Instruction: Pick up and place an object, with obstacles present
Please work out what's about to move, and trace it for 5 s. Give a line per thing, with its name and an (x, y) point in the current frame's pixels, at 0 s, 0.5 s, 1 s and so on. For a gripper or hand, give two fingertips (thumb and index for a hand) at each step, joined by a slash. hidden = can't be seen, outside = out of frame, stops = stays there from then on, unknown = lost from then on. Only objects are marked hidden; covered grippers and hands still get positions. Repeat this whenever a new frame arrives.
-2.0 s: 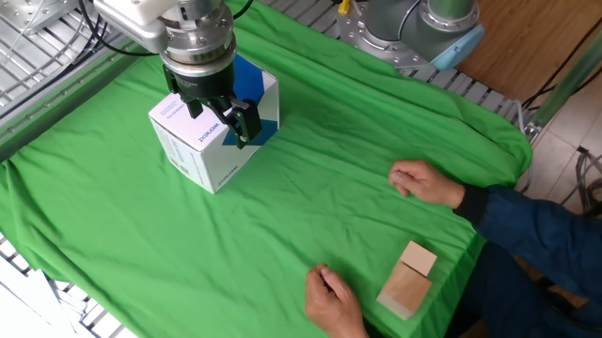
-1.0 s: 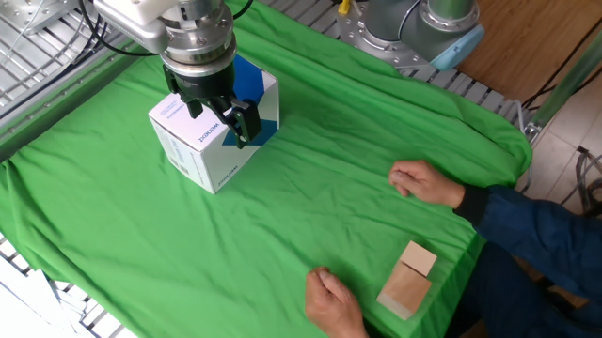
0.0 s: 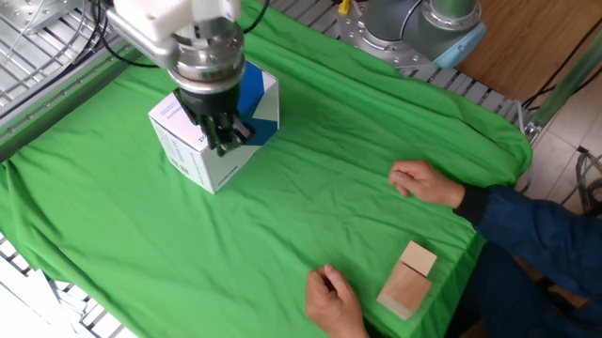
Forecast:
gripper: (219, 146)/(219, 146) (208, 132)/(207, 132) (201, 123)/(201, 123) (197, 120)/(196, 119) (199, 124)/(199, 123) (202, 119)/(201, 119) (176, 100)/(175, 100) (142, 90)/(141, 90) (146, 104)/(146, 104) (158, 109)/(157, 109) (165, 110)/(164, 110)

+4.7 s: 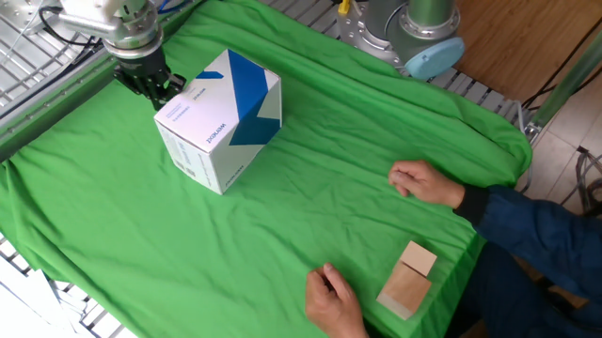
gripper: (161, 109)/(160, 109) (168, 110)/(167, 110) (168, 105)/(167, 105) (169, 101)/(169, 101) (168, 103)/(167, 102) (181, 109)/(154, 109) (179, 122)/(156, 123) (185, 121)/(162, 122) (188, 121)/(165, 122) (187, 123)/(169, 124) (180, 123)/(179, 123)

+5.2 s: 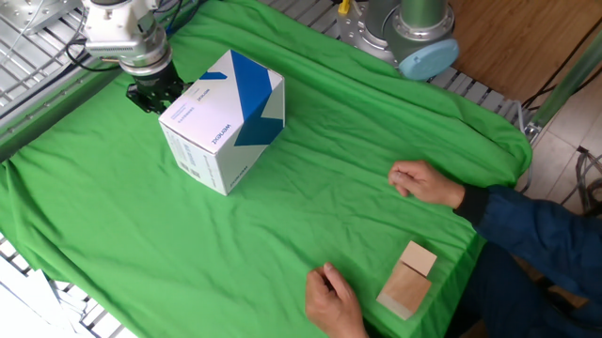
white and blue cardboard box: (223, 122) (223, 122) (223, 122) (223, 122) (223, 122) (223, 122) (223, 122) (223, 122) (219, 128) (220, 146) (221, 153)
small wooden cube: hidden (170, 99) (176, 80) (164, 87) (152, 94) (162, 77) (214, 92) (263, 111) (296, 167) (302, 185) (295, 195)
hand on the left: (327, 266)/(318, 271) (327, 266)/(318, 271) (327, 266)/(318, 271) (327, 266)/(318, 271) (327, 266)/(318, 271) (327, 266)/(318, 271) (301, 249)/(279, 248) (275, 233)/(241, 224) (245, 206)/(213, 191) (260, 238)/(232, 230) (287, 275)/(273, 270)
hand on the right: (394, 175)/(390, 179) (394, 175)/(390, 179) (394, 175)/(390, 179) (394, 175)/(390, 179) (394, 175)/(390, 179) (394, 175)/(390, 179) (367, 158)/(361, 149) (340, 141)/(331, 119) (298, 125)/(284, 105) (309, 136)/(297, 117) (365, 157)/(356, 149)
gripper: (180, 123)/(179, 123) (173, 111)/(173, 111) (176, 88)/(176, 88) (175, 83)/(174, 83) (155, 98)/(154, 98) (154, 88)/(153, 88) (190, 68)/(189, 68) (259, 103)/(258, 103) (296, 164)/(295, 163) (305, 190)/(304, 190) (309, 200)/(298, 194)

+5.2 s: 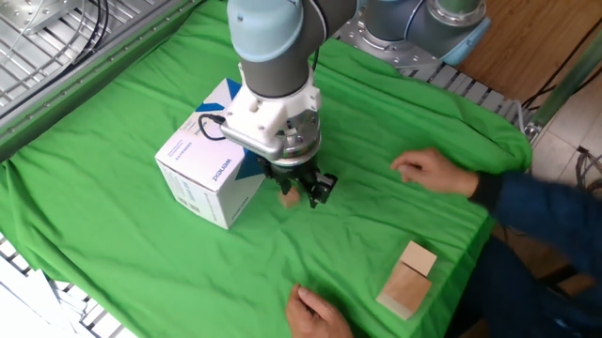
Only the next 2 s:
gripper: (315, 203)/(288, 191) (295, 185)/(294, 185) (278, 129)/(277, 129) (242, 89)/(242, 89) (206, 86)/(206, 86)

